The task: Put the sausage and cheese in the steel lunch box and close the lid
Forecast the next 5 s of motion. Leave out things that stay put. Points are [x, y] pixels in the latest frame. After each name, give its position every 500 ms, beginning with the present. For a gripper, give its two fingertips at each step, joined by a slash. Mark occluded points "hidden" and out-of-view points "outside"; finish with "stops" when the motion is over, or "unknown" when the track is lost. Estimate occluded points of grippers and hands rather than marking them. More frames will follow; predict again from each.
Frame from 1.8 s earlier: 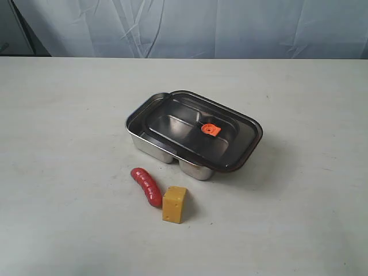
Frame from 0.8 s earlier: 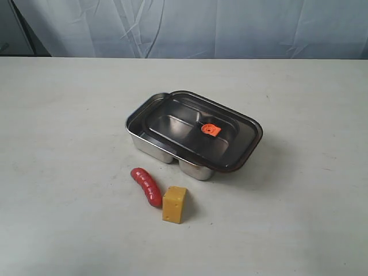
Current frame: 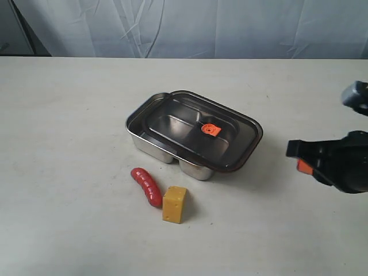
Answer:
transparent lid with orange valve: [202, 131] [202, 131] [202, 131] [202, 131] [202, 130] [192, 130] [185, 125] [190, 102] [268, 82] [322, 96] [331, 158]
robot's right gripper: [301, 164]/[301, 164] [234, 158]/[234, 158] [272, 155]/[272, 155] [267, 160]/[267, 160] [250, 136]/[268, 159] [231, 143]/[243, 157] [223, 130]/[228, 137] [230, 95]/[234, 100] [296, 56]/[305, 54] outside [349, 178]/[355, 168]

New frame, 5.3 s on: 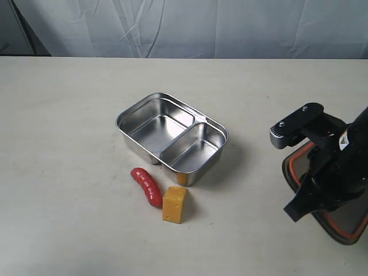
transparent lid with orange valve: [336, 191] [322, 208] stops
steel lunch box: [172, 138] [172, 138] [172, 138] [172, 137] [173, 133] [174, 129] [174, 126] stops
red sausage: [147, 186] [147, 186] [147, 186] [147, 186] [147, 186] [147, 186] [147, 186] [147, 186] [147, 186] [142, 186] [135, 186]
robot's right gripper: [305, 205]/[313, 198] [273, 213]/[302, 196] [222, 153]/[239, 159] [211, 166]/[228, 177] [180, 195]/[180, 195] [193, 168]/[193, 168] [198, 157]/[198, 157] [128, 176]/[153, 165] [145, 192]/[168, 179] [147, 194]/[160, 186] [136, 149]/[136, 149]

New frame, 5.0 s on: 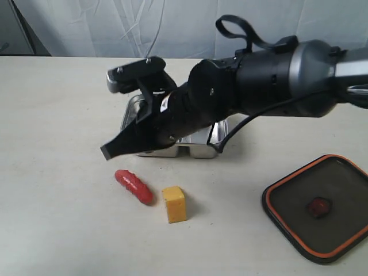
red sausage: [135, 186] [140, 182] [139, 182] [137, 182] [109, 114] [147, 113] [161, 124] [165, 126] [167, 125] stops
yellow cheese wedge: [174, 204] [174, 204] [174, 204] [174, 204] [174, 204] [174, 204] [174, 204] [174, 204] [174, 204] [172, 204] [159, 201]
robot's right gripper: [134, 141]/[134, 141] [145, 164]/[145, 164] [138, 195]/[161, 176] [142, 197]/[156, 186] [119, 137]/[135, 126] [156, 129]/[168, 120] [150, 132]/[171, 117] [175, 148]/[185, 143] [164, 199]/[196, 190] [141, 217]/[184, 206] [168, 215]/[168, 215]

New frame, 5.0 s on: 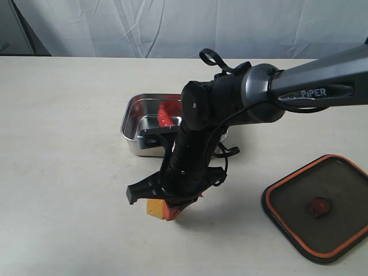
yellow cheese wedge: [159, 201] [159, 201] [159, 200] [159, 200] [160, 203] [170, 181] [182, 151] [194, 120] [205, 117] [206, 122] [206, 122]
robot's right gripper: [167, 214]/[167, 214] [141, 222]/[168, 219] [127, 188]/[174, 195] [146, 185]/[172, 187] [144, 195]/[179, 196] [148, 198]/[183, 193] [159, 208]/[181, 202] [176, 120]/[197, 113] [194, 113]/[212, 109] [194, 118]/[213, 113] [195, 118]/[213, 113]

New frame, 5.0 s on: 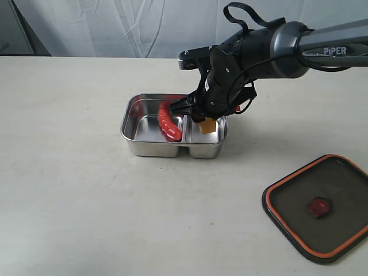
transparent lid with orange valve: [322, 208] [322, 208] [322, 208] [322, 208] [319, 203] [312, 187] [299, 175] [260, 168] [196, 144] [155, 126] [126, 108]
yellow cheese wedge: [206, 122] [206, 128] [205, 132] stops
robot's left gripper: outside outside outside outside outside outside outside outside [27, 206]/[27, 206] [3, 187]/outside [24, 141]/[31, 172]
robot's right gripper: [195, 118]/[213, 113] [194, 117]/[223, 110] [244, 134]/[278, 123] [258, 204]/[290, 195] [248, 206]/[279, 200] [253, 203]/[262, 201] [245, 177]/[255, 174] [195, 164]/[206, 163] [136, 121]/[146, 124] [105, 87]/[116, 93] [99, 62]/[111, 68]

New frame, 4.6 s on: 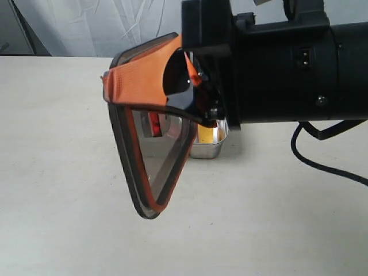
transparent lid with orange valve: [154, 124] [121, 105] [90, 87] [65, 71] [40, 55] [23, 61] [23, 108] [29, 141] [40, 161] [33, 157] [28, 150]
robot's left gripper: outside [37, 142]/[45, 172] [48, 136]/[60, 175] [38, 123]/[45, 134] [27, 113]/[36, 123] outside outside outside outside outside outside
robot's right gripper: [105, 87]/[116, 93] [90, 72]/[102, 77] [5, 63]/[24, 66] outside outside [102, 169]/[102, 169] [213, 110]/[213, 110] [183, 110]/[183, 110] [149, 118]/[149, 118] [139, 104]/[162, 133] [134, 86]/[154, 120]

